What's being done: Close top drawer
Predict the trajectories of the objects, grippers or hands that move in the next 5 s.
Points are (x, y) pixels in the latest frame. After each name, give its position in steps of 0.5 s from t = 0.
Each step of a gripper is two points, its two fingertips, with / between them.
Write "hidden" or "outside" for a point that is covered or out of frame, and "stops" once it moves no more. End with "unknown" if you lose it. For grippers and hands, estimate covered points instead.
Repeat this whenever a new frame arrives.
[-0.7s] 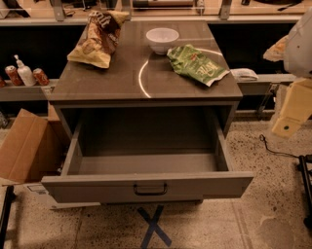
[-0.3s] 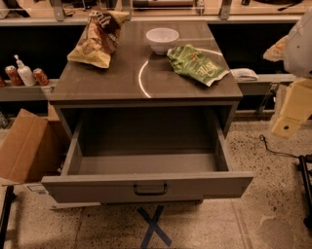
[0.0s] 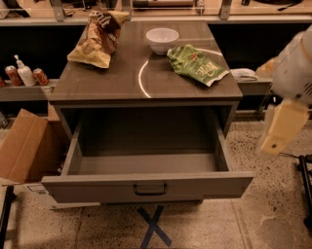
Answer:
gray top drawer: (148, 155) (148, 155) (148, 155) (148, 155) (148, 155) (148, 155) (148, 155) (148, 151) (148, 144) (149, 138) (149, 129)
robot gripper with yellow fingers: (256, 73)/(261, 154) (238, 110)/(243, 189) (230, 121)/(236, 200) (223, 126)/(234, 205) (212, 152)/(223, 211) (206, 183)/(212, 210) (205, 198)/(208, 207) (204, 201)/(206, 205) (204, 193)/(206, 198) (206, 184)/(207, 188) (205, 172)/(207, 177)

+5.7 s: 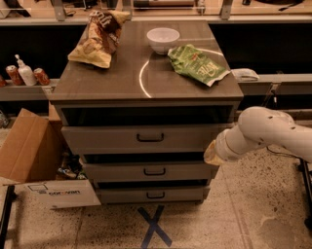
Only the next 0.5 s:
robot gripper with yellow fingers: (204, 157)/(206, 161) (201, 145)/(203, 149)

